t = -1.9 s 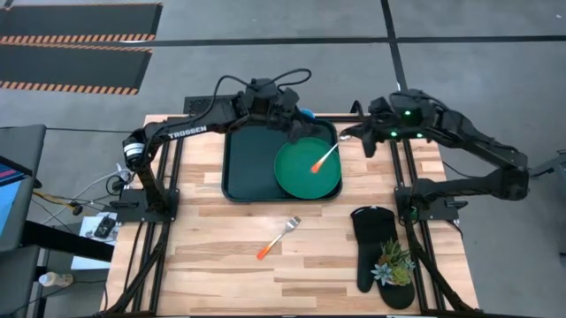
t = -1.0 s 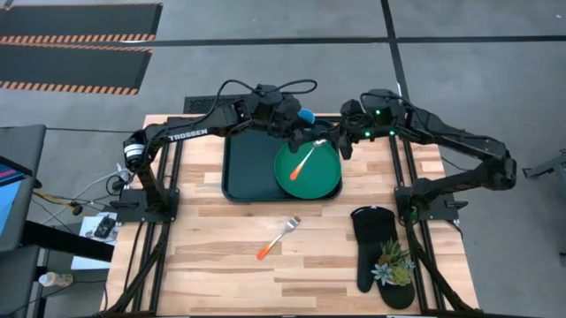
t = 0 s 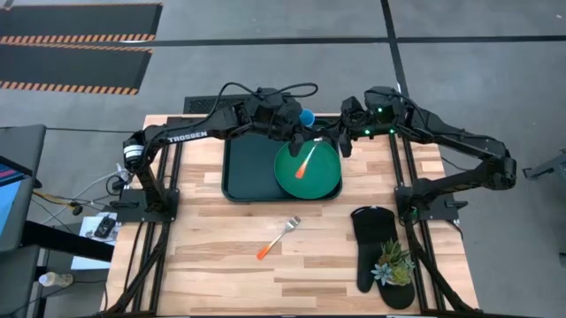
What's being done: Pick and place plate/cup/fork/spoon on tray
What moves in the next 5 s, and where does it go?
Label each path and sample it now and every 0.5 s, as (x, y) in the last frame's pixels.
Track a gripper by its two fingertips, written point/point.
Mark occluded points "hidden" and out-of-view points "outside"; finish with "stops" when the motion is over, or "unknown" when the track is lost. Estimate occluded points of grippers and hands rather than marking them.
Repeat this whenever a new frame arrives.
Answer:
orange-handled spoon: (309, 157) (302, 149) (279, 140) (258, 158) (250, 167) (247, 169) stops
robot's left gripper: (318, 134)/(318, 134) (315, 122)/(315, 122) (279, 121)/(279, 121) (256, 141)/(256, 141) (248, 155)/(248, 155) (246, 155)/(246, 155) (243, 158)/(243, 158) (243, 157)/(243, 157) (240, 157)/(245, 157) (245, 140)/(250, 140) (256, 164)/(258, 167)
robot's right gripper: (318, 134)/(319, 132) (332, 113)/(335, 105) (361, 103)/(364, 97) (352, 105)/(356, 99) (347, 106)/(350, 100) (347, 106)/(350, 100) (347, 106)/(350, 100) (347, 106)/(350, 100) (347, 106)/(350, 100) (354, 105)/(358, 99) (367, 132)/(369, 126)

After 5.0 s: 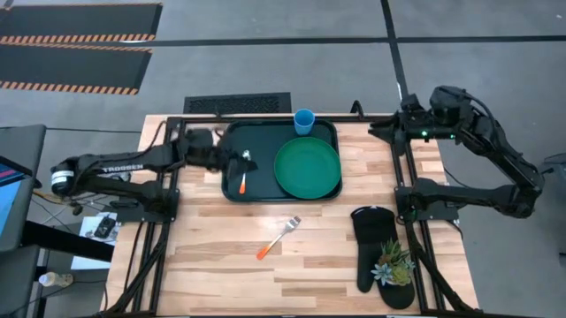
robot's left gripper: (256, 164)/(258, 167) (254, 196)/(257, 200) (262, 217)/(265, 221) (262, 214)/(264, 220) (264, 213)/(266, 220) (258, 221)/(260, 229) (269, 227)/(274, 234) (284, 227)/(289, 233) stops
robot's right gripper: (367, 132)/(369, 126) (371, 165)/(371, 158) (374, 180)/(373, 172) (370, 180)/(369, 173) (350, 182)/(346, 173) (350, 195)/(346, 186) (349, 198)/(345, 190) (342, 210)/(339, 201) (343, 216)/(339, 207) stops

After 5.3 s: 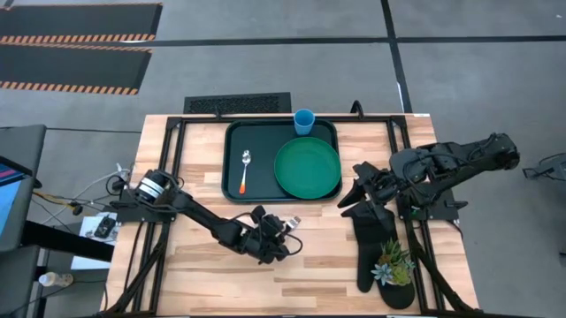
orange-handled fork: (279, 238) (278, 235) (279, 232) (285, 238) (280, 214) (275, 194) (277, 193) (278, 191) (279, 192) (285, 196) (288, 203)
robot's left gripper: (286, 223)/(290, 230) (285, 226)/(289, 232) (284, 230)/(285, 230) (295, 241)/(295, 241) (291, 214)/(290, 214) (280, 195)/(280, 196) (284, 193)/(283, 194) (285, 191)/(284, 191) (288, 187)/(287, 188) (292, 173)/(293, 178) (289, 170)/(292, 176)
robot's right gripper: (343, 216)/(339, 207) (343, 216)/(339, 207) (343, 216)/(339, 207) (342, 212)/(340, 202) (366, 203)/(359, 192) (330, 184)/(327, 161) (315, 185)/(310, 156) (306, 180)/(301, 157) (300, 168)/(299, 167) (292, 167)/(292, 167) (290, 177)/(290, 177)

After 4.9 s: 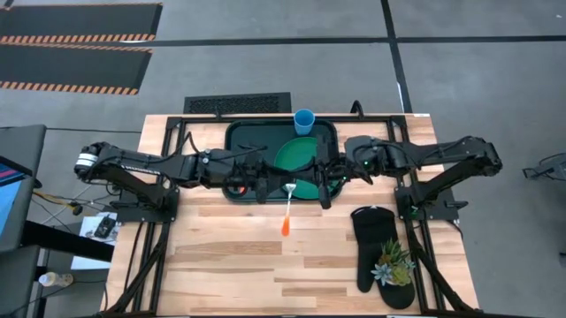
orange-handled fork: (288, 203) (287, 204) (293, 199) (283, 177) (267, 165) (259, 167) stops
robot's left gripper: (289, 170)/(292, 176) (289, 174)/(290, 177) (290, 168)/(290, 168) (288, 151)/(288, 151) (265, 139)/(265, 139) (258, 146)/(258, 146) stops
robot's right gripper: (290, 177)/(290, 177) (288, 179)/(288, 179) (291, 169)/(291, 160) (334, 127)/(335, 116) (351, 129)/(353, 117) (339, 117)/(343, 108) stops

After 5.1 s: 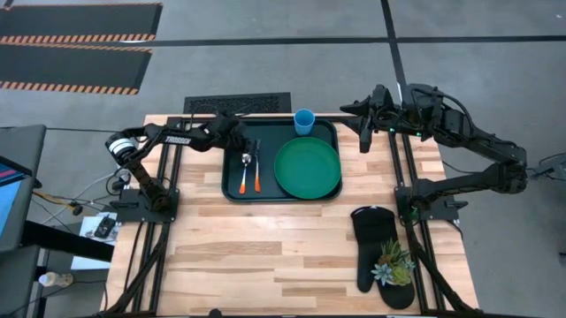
robot's left gripper: (257, 147)/(257, 147) (258, 152)/(258, 152) (257, 150)/(257, 150) (255, 149)/(259, 150) (251, 139)/(255, 138) (203, 104)/(203, 110) (207, 136)/(205, 142) (210, 155)/(207, 160) (212, 166)/(210, 172) (220, 178)/(219, 184) (219, 172)/(219, 177)
robot's right gripper: (337, 118)/(340, 109) (337, 118)/(340, 109) (336, 119)/(340, 109) (336, 121)/(340, 112) (339, 112)/(343, 103) (385, 110)/(388, 99) (375, 133)/(371, 125) (386, 145)/(379, 138) (365, 162)/(363, 156) (356, 177)/(355, 169) (354, 179)/(353, 172)

